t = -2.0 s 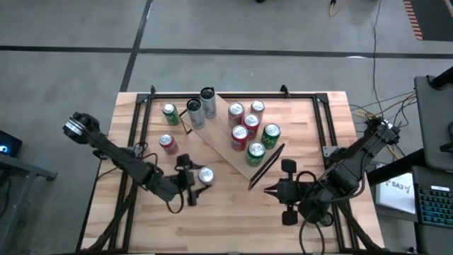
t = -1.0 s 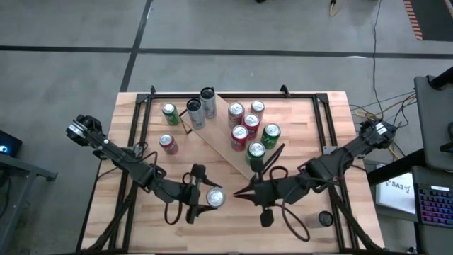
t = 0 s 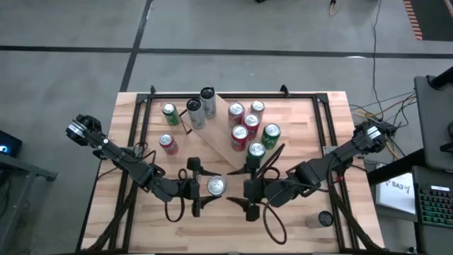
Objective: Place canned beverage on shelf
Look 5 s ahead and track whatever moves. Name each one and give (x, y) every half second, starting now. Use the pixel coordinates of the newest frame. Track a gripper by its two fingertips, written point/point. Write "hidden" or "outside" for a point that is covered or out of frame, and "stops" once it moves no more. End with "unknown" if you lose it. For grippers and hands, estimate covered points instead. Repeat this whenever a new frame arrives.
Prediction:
silver soda can: (217, 187) (219, 180) (219, 177) (220, 174) (220, 173) (220, 169) (214, 157) (207, 143) (203, 134) stops
robot's left gripper: (221, 176)/(221, 194) (222, 169)/(224, 187) (224, 166)/(227, 184) (224, 163)/(228, 181) (224, 161)/(228, 182) (220, 156)/(225, 179) (206, 143)/(212, 166) (188, 133)/(195, 155) (182, 131)/(189, 152) (182, 133)/(189, 153) (187, 135)/(194, 156)
robot's right gripper: (226, 196)/(227, 174) (224, 191)/(225, 168) (220, 187)/(223, 164) (218, 180)/(221, 158) (219, 177)/(221, 160) (219, 174)/(221, 157) (214, 157)/(218, 140) (203, 140)/(209, 124) (197, 136)/(204, 122) (199, 135)/(207, 122) (202, 133)/(210, 121)

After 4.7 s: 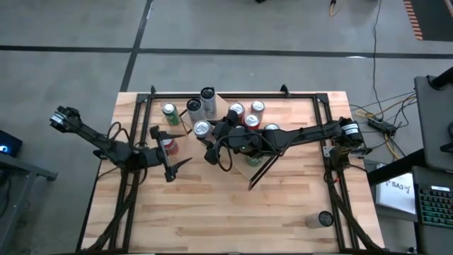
silver soda can: (204, 134) (206, 132) (206, 133) (204, 137) (201, 143) (199, 146) (200, 143) (206, 139) (210, 133) (218, 135) (218, 135)
robot's left gripper: (185, 136)/(192, 156) (187, 135)/(194, 155) (187, 135)/(194, 155) (189, 133)/(196, 153) (192, 136)/(196, 157) (198, 135)/(203, 155) (200, 134)/(205, 150) (205, 132)/(211, 146) (208, 126)/(217, 138) (215, 127)/(224, 139) (215, 128)/(224, 139)
robot's right gripper: (199, 135)/(207, 122) (201, 133)/(210, 122) (202, 133)/(210, 121) (200, 136)/(208, 123) (196, 145)/(202, 129) (193, 150)/(198, 133) (193, 150)/(199, 129) (203, 145)/(210, 124) (208, 143)/(215, 121) stops

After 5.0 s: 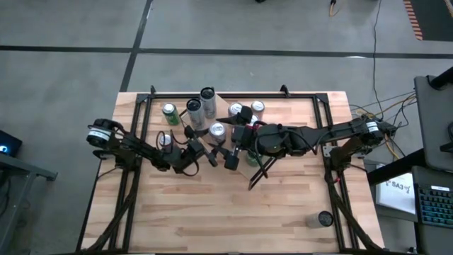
robot's left gripper: (215, 128)/(224, 139) (214, 127)/(224, 139) (215, 128)/(225, 141) (214, 127)/(225, 141) (210, 127)/(222, 141) (202, 138)/(214, 155) (205, 155)/(208, 165) (211, 152)/(211, 153) (212, 145)/(212, 145) (211, 141)/(211, 141) (214, 147)/(214, 147)
robot's right gripper: (209, 142)/(216, 121) (209, 144)/(216, 122) (209, 145)/(216, 123) (210, 146)/(216, 124) (214, 144)/(220, 121) (225, 149)/(230, 127) (239, 148)/(240, 138) (245, 147)/(245, 147) stops

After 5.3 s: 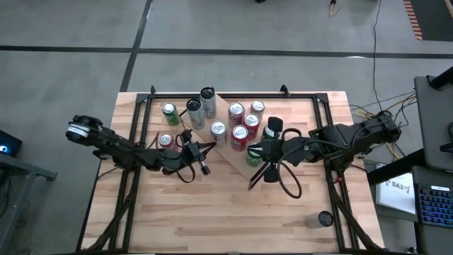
robot's left gripper: (216, 143)/(216, 143) (216, 142)/(216, 142) (215, 137)/(215, 137) (215, 137)/(215, 137) (216, 136)/(216, 136) (214, 133)/(214, 133) (217, 134)/(217, 134) (211, 129)/(211, 129) (214, 130)/(214, 130) (216, 133)/(216, 133) (213, 129)/(213, 129)

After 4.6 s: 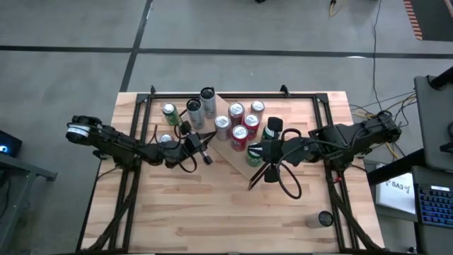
robot's left gripper: (216, 132)/(216, 132) (213, 129)/(213, 129) (215, 129)/(215, 129) (216, 130)/(216, 130) (216, 130)/(216, 130) (206, 143)/(206, 143) (196, 141)/(196, 141) stops
robot's right gripper: (248, 148)/(248, 148) (248, 148)/(248, 148) (248, 148)/(248, 148) (248, 148)/(248, 148) (248, 148)/(248, 148) (250, 157)/(250, 157) (247, 170)/(247, 170) (254, 146)/(254, 146) (273, 123)/(273, 123) (270, 128)/(270, 128) (267, 134)/(267, 134)

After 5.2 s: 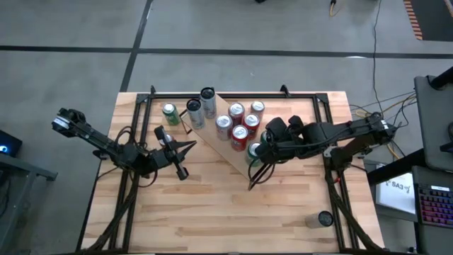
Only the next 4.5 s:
robot's right gripper: (267, 133)/(267, 133) (246, 153)/(246, 153) (243, 159)/(243, 159) (249, 155)/(249, 155) (251, 154)/(251, 154) (252, 152)/(252, 152) (248, 156)/(248, 156) (250, 179)/(250, 179) (274, 191)/(274, 191) (308, 209)/(308, 209)

